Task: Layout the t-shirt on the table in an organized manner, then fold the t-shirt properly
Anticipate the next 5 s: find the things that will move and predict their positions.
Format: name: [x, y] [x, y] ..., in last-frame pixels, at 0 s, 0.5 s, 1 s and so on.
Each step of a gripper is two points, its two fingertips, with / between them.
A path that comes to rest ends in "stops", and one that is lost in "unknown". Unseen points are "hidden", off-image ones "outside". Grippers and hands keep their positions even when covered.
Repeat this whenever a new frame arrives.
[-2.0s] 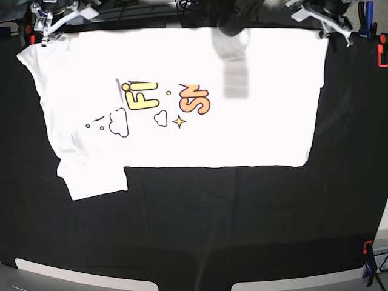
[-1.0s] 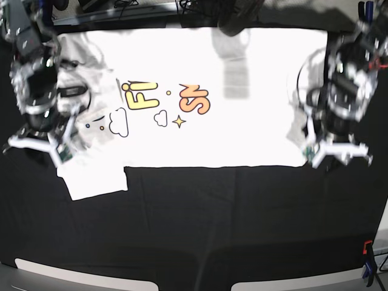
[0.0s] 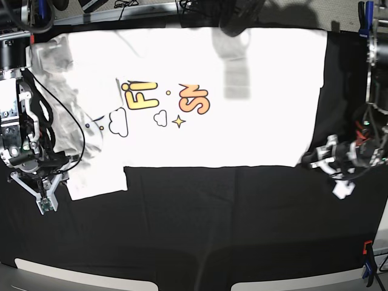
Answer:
white printed t-shirt: [176, 102] [176, 102] [176, 102] [176, 102] [176, 102] [176, 102] [176, 102] [176, 102] [176, 102] [176, 103] [179, 109]
robot's left gripper: [305, 159]/[299, 160] [289, 161]/[283, 161] [294, 161]/[285, 161] [308, 159]/[291, 158] [308, 150]/[291, 150] [305, 148]/[290, 150] [300, 149]/[284, 147] [294, 151]/[294, 151] [293, 149]/[293, 149] [292, 149]/[292, 149] [294, 161]/[294, 161]
robot's right gripper: [65, 180]/[52, 184] [65, 178]/[52, 182] [65, 177]/[52, 182] [65, 177]/[52, 182] [65, 177]/[52, 182] [65, 177]/[52, 182] [65, 177]/[52, 182] [92, 194]/[79, 197] [93, 193]/[76, 196] [90, 177]/[86, 178] [85, 198]/[85, 198]

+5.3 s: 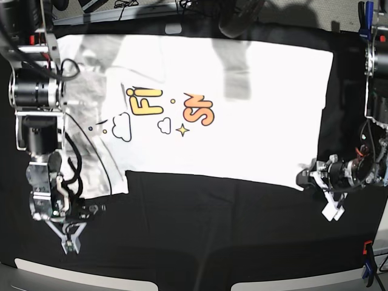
robot's left gripper: [298, 180]/[297, 180] [296, 167]/[296, 167] [296, 163]/[295, 163] [295, 163]/[295, 163] [295, 163]/[295, 163] [295, 163]/[295, 163] [293, 170]/[293, 170] [299, 173]/[298, 173] [306, 172]/[306, 172] stops
robot's right gripper: [82, 214]/[82, 214] [77, 205]/[58, 207] [77, 171]/[59, 171] [84, 181]/[83, 181] [78, 207]/[77, 207] [54, 196]/[37, 196] [64, 192]/[47, 192] [64, 190]/[47, 190] [82, 171]/[66, 172] [87, 174]/[70, 175] [80, 181]/[80, 181]

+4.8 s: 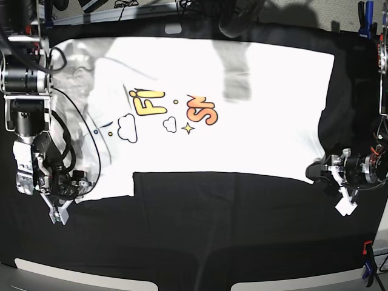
white printed t-shirt: [184, 112] [184, 112] [186, 112] [189, 125] [192, 137] [191, 126] [188, 117] stops
robot's left gripper: [306, 172]/[306, 172] [306, 172]/[306, 172] [306, 175]/[306, 175] [312, 206]/[311, 206] [303, 173]/[303, 173] [293, 157]/[293, 157] [305, 133]/[305, 133] [309, 130]/[309, 130] [313, 126]/[298, 112] [312, 132]/[298, 118] [306, 118]/[305, 118]
robot's right gripper: [86, 185]/[75, 185] [78, 187]/[78, 187] [88, 193]/[87, 193] [80, 229]/[80, 229] [101, 191]/[101, 191] [80, 147]/[79, 147] [63, 131]/[63, 131] [57, 125]/[57, 125] [63, 110]/[49, 117] [42, 114]/[27, 120] [42, 115]/[27, 120]

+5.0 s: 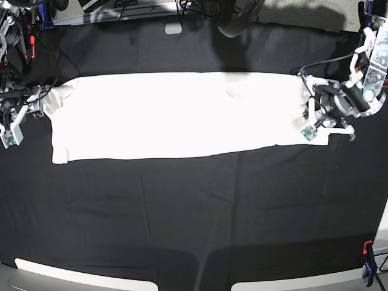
white printed t-shirt: [186, 115] [186, 115] [186, 115] [186, 114] [186, 113] [186, 113] [186, 113] [186, 113] [189, 112] [204, 113] [183, 114]
robot's left gripper: [306, 118]/[305, 118] [315, 108]/[314, 108] [310, 97]/[309, 96] [321, 102]/[321, 102] [330, 125]/[314, 115] [348, 125]/[334, 123] [340, 110]/[333, 113] [317, 107]/[311, 110] [325, 112]/[325, 112] [327, 126]/[326, 126] [268, 141]/[267, 140]
robot's right gripper: [42, 115]/[27, 120] [42, 115]/[27, 120] [42, 115]/[27, 120] [42, 117]/[28, 122] [66, 164]/[52, 169] [77, 147]/[63, 150] [84, 150]/[70, 155] [84, 153]/[70, 159] [85, 153]/[70, 158] [56, 164]/[41, 168] [9, 146]/outside

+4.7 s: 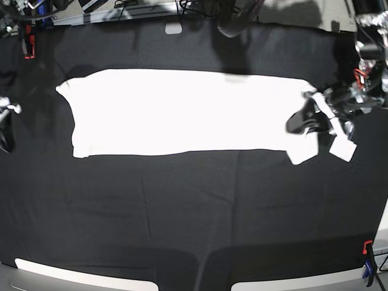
white printed t-shirt: [191, 113] [177, 114] [174, 113] [174, 112] [174, 112] [174, 112] [175, 112] [168, 113] [158, 114] [160, 122] [169, 128]
robot's left gripper: [293, 128]/[292, 128] [241, 129]/[240, 129] [232, 131]/[229, 130] [230, 138]/[219, 132] [230, 138]/[219, 131] [230, 137]/[218, 130] [230, 135]/[219, 128] [230, 135]/[219, 128] [230, 135]/[219, 128] [228, 131]/[217, 124] [228, 131]/[217, 124]
robot's right gripper: [14, 152]/[0, 151] [10, 148]/outside [8, 144]/outside [6, 146]/outside [11, 140]/outside [57, 127]/[39, 122] [95, 124]/[78, 122] [103, 121]/[99, 120] [69, 122]/[68, 122] [65, 144]/[63, 144] [174, 149]/[172, 149]

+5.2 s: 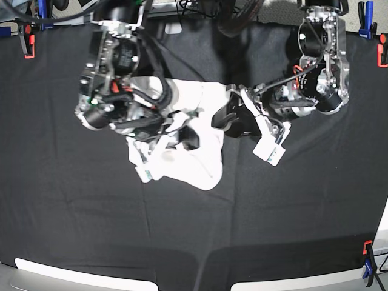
white printed t-shirt: [177, 129] [178, 128] [178, 127] [178, 127] [178, 127] [187, 125] [187, 125] [187, 125] [189, 121] [183, 128] [176, 125]
robot's left gripper: [228, 131]/[217, 124] [228, 131]/[217, 124] [228, 131]/[217, 124] [228, 131]/[217, 124] [261, 132]/[249, 124] [297, 138]/[284, 133] [252, 169]/[237, 160] [188, 93]/[179, 82] [198, 89]/[189, 79] [216, 124]/[208, 113] [221, 137]/[213, 126]
robot's right gripper: [192, 147]/[190, 148] [212, 152]/[199, 157] [181, 176]/[165, 185] [117, 143]/[102, 147] [135, 141]/[121, 143] [234, 108]/[222, 119] [136, 195]/[121, 197] [146, 190]/[135, 191] [154, 154]/[144, 157] [141, 136]/[131, 141] [143, 105]/[132, 111]

